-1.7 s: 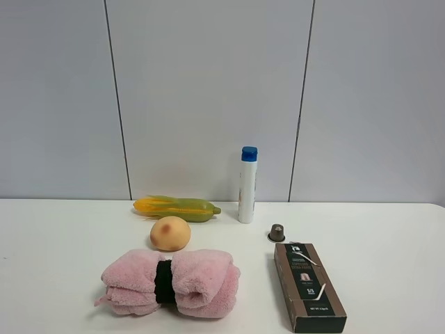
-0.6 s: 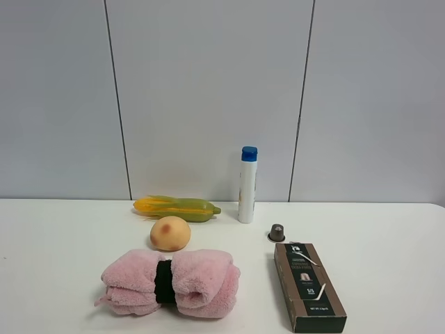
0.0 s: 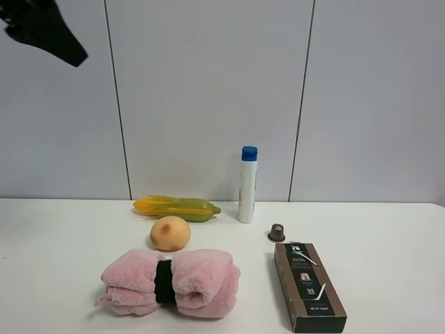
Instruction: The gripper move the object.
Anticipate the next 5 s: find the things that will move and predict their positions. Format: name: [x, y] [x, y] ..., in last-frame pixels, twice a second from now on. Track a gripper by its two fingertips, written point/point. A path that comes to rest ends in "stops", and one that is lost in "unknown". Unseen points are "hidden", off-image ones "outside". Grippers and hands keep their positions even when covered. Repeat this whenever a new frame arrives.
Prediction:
black robot gripper: [82, 61]/[70, 56] [132, 113]/[121, 106] [183, 164]/[173, 156] [183, 197]/[176, 185] [184, 219]/[179, 204] [177, 210]/[175, 198] [176, 216]/[175, 201] [175, 221]/[176, 205] [174, 225]/[176, 208] [176, 224]/[177, 209] [174, 216]/[175, 203]

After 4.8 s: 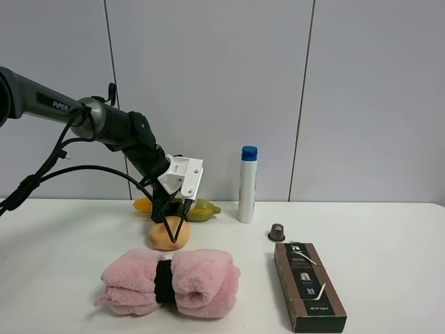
yellow corn cob with green husk: [177, 209] [169, 194] [161, 179] [153, 165] [137, 129] [165, 109] [232, 104] [295, 37] [328, 40] [361, 44] [373, 73]
black robot gripper: [177, 223]/[177, 210] [172, 208]/[172, 195] [167, 193]/[166, 181] [163, 177]/[160, 166] [157, 140]/[152, 128] [197, 117]/[188, 105] [275, 108]/[258, 98] [334, 34]/[308, 29] [361, 32]/[331, 30] [387, 30]/[353, 31] [394, 57]/[359, 60]

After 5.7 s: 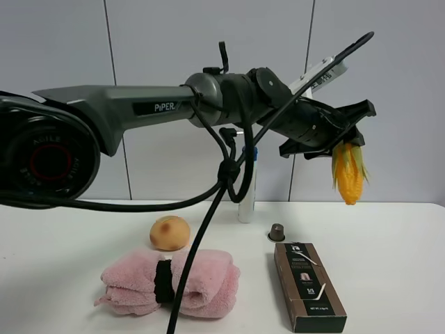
yellow corn cob with green husk: [348, 167] [340, 188] [334, 200] [330, 210] [327, 219] [325, 225] [330, 227] [344, 228] [357, 229] [361, 229] [361, 229]
black robot gripper: [361, 150]/[333, 154] [350, 170]/[325, 177] [342, 182]/[319, 190] [337, 191]/[315, 200] [335, 201]/[313, 209] [334, 207]/[311, 214] [334, 206]/[305, 215] [334, 204]/[296, 215] [334, 202]/[295, 211] [334, 146]/[289, 152] [289, 59]/[237, 57]

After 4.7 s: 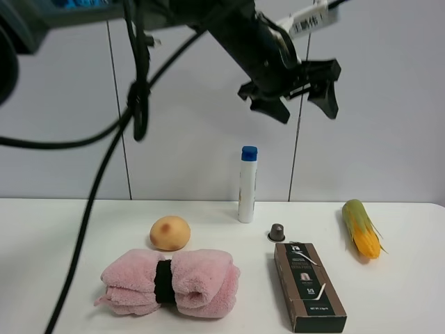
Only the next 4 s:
black robot gripper: [334, 117]/[286, 122] [267, 31]/[212, 25] outside outside outside outside outside outside outside

